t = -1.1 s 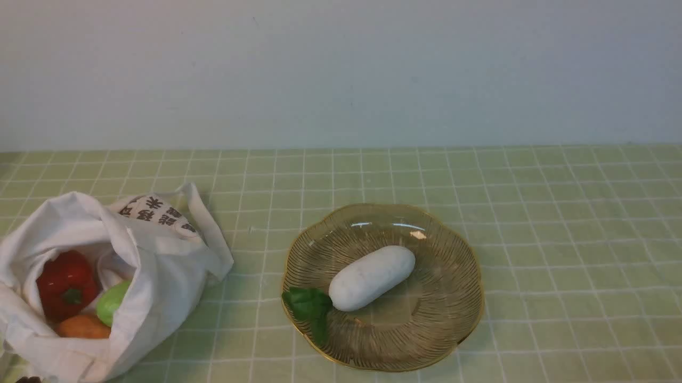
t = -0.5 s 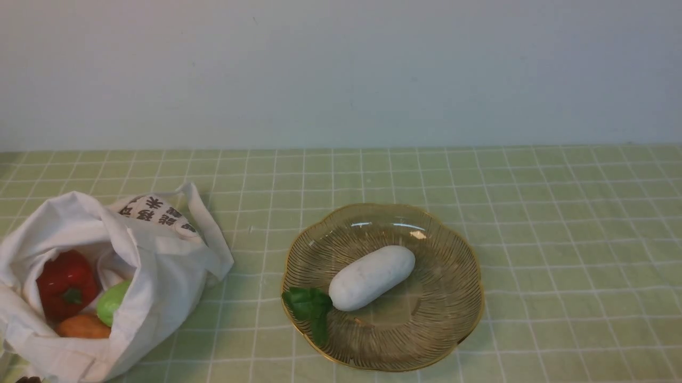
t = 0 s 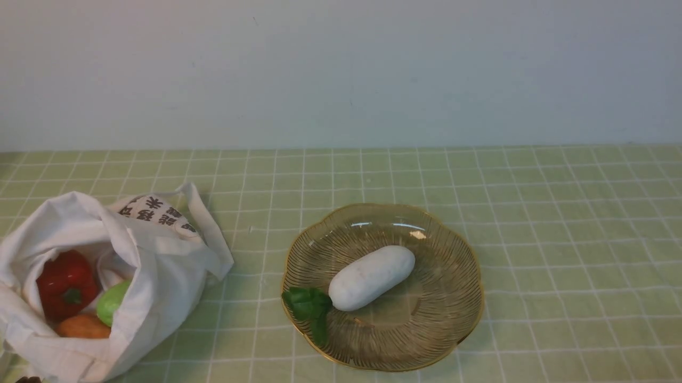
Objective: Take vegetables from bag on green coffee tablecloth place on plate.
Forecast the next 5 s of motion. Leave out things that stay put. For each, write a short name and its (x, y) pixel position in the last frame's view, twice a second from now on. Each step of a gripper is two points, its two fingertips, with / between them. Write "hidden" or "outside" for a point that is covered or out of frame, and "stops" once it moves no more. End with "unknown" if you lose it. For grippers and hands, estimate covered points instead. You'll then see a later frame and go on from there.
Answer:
light green cucumber: (134, 290) (134, 290) (134, 290) (134, 290) (134, 290) (134, 291) (131, 295) (103, 296) (60, 264) (217, 271) (361, 304)
robot's left gripper: outside outside outside (40, 296)/(40, 296) (64, 287)/(69, 288) (81, 284)/(124, 300) (113, 297)/(152, 315) (65, 307)/(98, 320) outside/(32, 322) (168, 295)/(197, 313) (332, 321)/(359, 339)

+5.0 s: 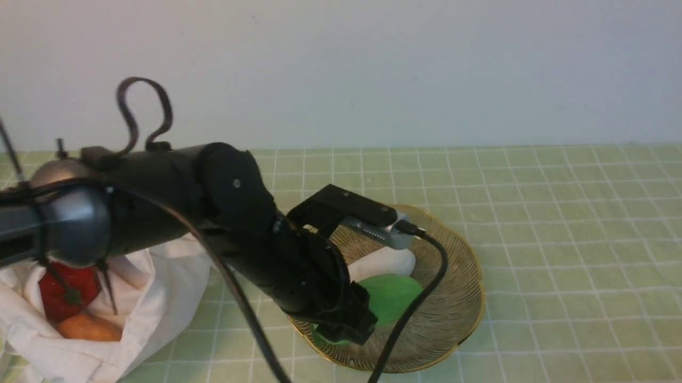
light green cucumber: (371, 306) (385, 308) (390, 326) stops
robot's left gripper: (337, 317)/(364, 335) (350, 300)/(389, 323) (314, 180)/(316, 181) (178, 163)/(178, 163) (160, 230)/(160, 230) (79, 230)/(79, 230) (31, 377)/(31, 377) outside stops

